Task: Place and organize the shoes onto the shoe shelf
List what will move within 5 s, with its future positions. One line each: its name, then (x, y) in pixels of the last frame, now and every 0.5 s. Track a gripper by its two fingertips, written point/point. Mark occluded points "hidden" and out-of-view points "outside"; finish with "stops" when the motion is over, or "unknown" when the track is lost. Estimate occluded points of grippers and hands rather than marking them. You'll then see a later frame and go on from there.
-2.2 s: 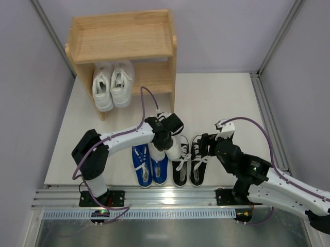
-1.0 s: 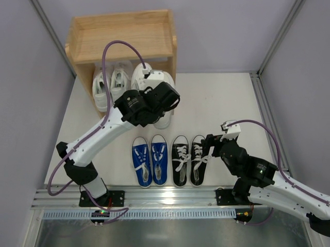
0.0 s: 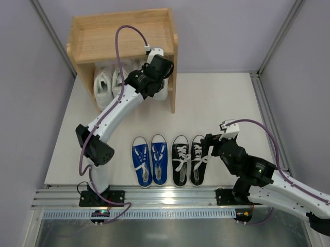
blue sneaker: (142, 162) (142, 162) (142, 162) (142, 162) (142, 162) (142, 162) (142, 162) (142, 162) (143, 162) (139, 150) (118, 99)
blue sneaker: (159, 160) (159, 160) (159, 160) (159, 160) (159, 160) (159, 160) (159, 160) (159, 160) (159, 161) (159, 147) (144, 98)
robot's left gripper: (152, 82)/(152, 82) (152, 77)/(153, 77) (153, 78)/(162, 77) (147, 76)/(163, 74) (148, 96)/(166, 95) (139, 154)/(155, 153) (145, 162)/(161, 161) (150, 163)/(151, 163) (151, 163)/(152, 162) (149, 156)/(149, 156) (136, 102)/(136, 102)
robot's right gripper: (201, 140)/(218, 137) (201, 141)/(217, 138) (199, 143)/(216, 140) (198, 143)/(214, 140) (197, 142)/(214, 138) (198, 142)/(215, 139) (196, 144)/(213, 141) (196, 144)/(213, 141) (196, 144)/(213, 141) (198, 143)/(215, 140) (198, 142)/(216, 139)

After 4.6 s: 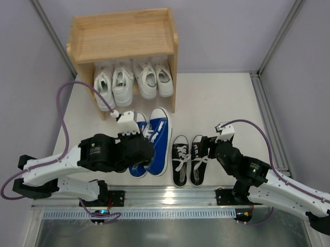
blue sneaker: (138, 145) (110, 81) (84, 36) (71, 32) (75, 30) (76, 33) (80, 38) stops
blue sneaker: (158, 142) (138, 82) (116, 37) (101, 33) (103, 31) (103, 33) (104, 37) stops
robot's left gripper: (147, 143)/(148, 143) (125, 84)/(125, 84) (92, 37)/(93, 37) (96, 35)/(96, 35) (91, 32)/(92, 32) (87, 29)/(92, 29) (75, 22)/(95, 17) (105, 72)/(126, 68) (155, 142)/(174, 145) (157, 159)/(176, 161) (142, 158)/(160, 157)
robot's right gripper: (198, 143)/(215, 140) (199, 142)/(216, 138) (199, 141)/(216, 137) (195, 139)/(213, 134) (193, 139)/(210, 133) (193, 139)/(210, 133) (193, 139)/(211, 133) (202, 137)/(221, 136) (210, 145)/(228, 148) (198, 151)/(216, 153) (192, 158)/(209, 158)

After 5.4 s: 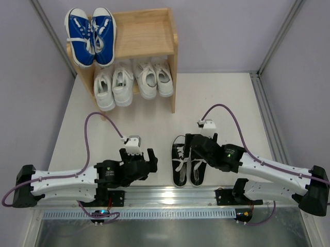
black sneaker: (180, 161) (180, 161) (181, 161) (177, 164) (175, 132) (141, 52) (131, 29) stops
robot's left gripper: (138, 158)/(156, 159) (166, 157)/(185, 161) (174, 161)/(191, 165) (177, 166)/(178, 166) (174, 144)/(174, 145) (144, 59)/(145, 59) (134, 34)/(135, 34) (129, 26)/(130, 26) (128, 26)/(132, 26) (119, 23)/(144, 21) (175, 109)/(197, 117)
robot's right gripper: (185, 148)/(203, 148) (203, 146)/(222, 149) (206, 147)/(225, 149) (207, 146)/(226, 149) (207, 146)/(226, 147) (206, 145)/(226, 146) (205, 144)/(224, 145) (206, 145)/(225, 145) (206, 145)/(226, 144) (208, 144)/(227, 144) (226, 140)/(244, 147)

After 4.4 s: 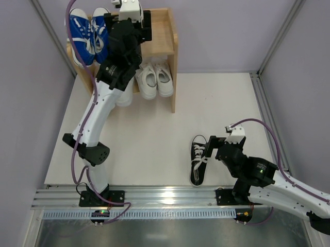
black sneaker: (199, 161) (199, 161) (199, 161) (200, 160) (203, 162) (201, 109) (169, 40) (162, 21) (155, 17) (158, 19) (158, 23)
robot's left gripper: (119, 23)/(142, 22) (169, 96)/(192, 103) (191, 150)/(209, 159) (194, 167)/(199, 170) (191, 165)/(191, 165) (187, 117)/(187, 117) (158, 36)/(158, 36) (152, 30)/(152, 30) (149, 23)/(149, 23) (154, 28)/(154, 28) (153, 30)/(153, 30)
robot's right gripper: (207, 144)/(226, 144) (223, 141)/(242, 147) (229, 140)/(248, 147) (229, 140)/(247, 147) (228, 140)/(247, 147) (229, 140)/(248, 147) (228, 139)/(247, 146) (226, 139)/(244, 145) stops

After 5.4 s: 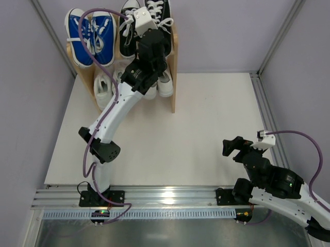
robot's left gripper: (153, 33)/(154, 32) (143, 26)/(162, 17) (101, 27)/(126, 18) (119, 60)/(139, 60) (110, 46)/(132, 44) (120, 38)/(133, 37) (132, 37)/(132, 37) (136, 36)/(136, 36) (127, 40)/(145, 35) (84, 29)/(112, 22) (81, 48)/(106, 45)
robot's right gripper: (224, 141)/(243, 145) (224, 141)/(243, 145) (218, 140)/(236, 142) (206, 142)/(225, 142) (204, 143)/(223, 142) (208, 142)/(226, 141) (208, 141)/(226, 141) (209, 141)/(227, 141) (209, 142)/(228, 141) (208, 142)/(226, 142) (206, 143)/(224, 142)

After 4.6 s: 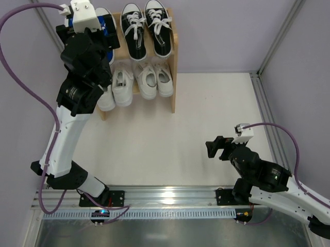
blue sneaker: (80, 38) (80, 38) (80, 38) (80, 38) (80, 38) (80, 38) (80, 38) (80, 38) (80, 38) (81, 38) (87, 39)
blue sneaker: (104, 37) (104, 37) (104, 37) (104, 37) (104, 37) (105, 37) (106, 35) (109, 33) (111, 36) stops
robot's left gripper: (78, 33)/(106, 26) (80, 50)/(104, 48) (91, 50)/(108, 49) (95, 48)/(111, 46) (99, 46)/(114, 45) (105, 46)/(105, 46) (113, 41)/(113, 41) (118, 39)/(118, 39) (117, 41)/(117, 41) (92, 41)/(115, 35) (72, 40)/(98, 33)

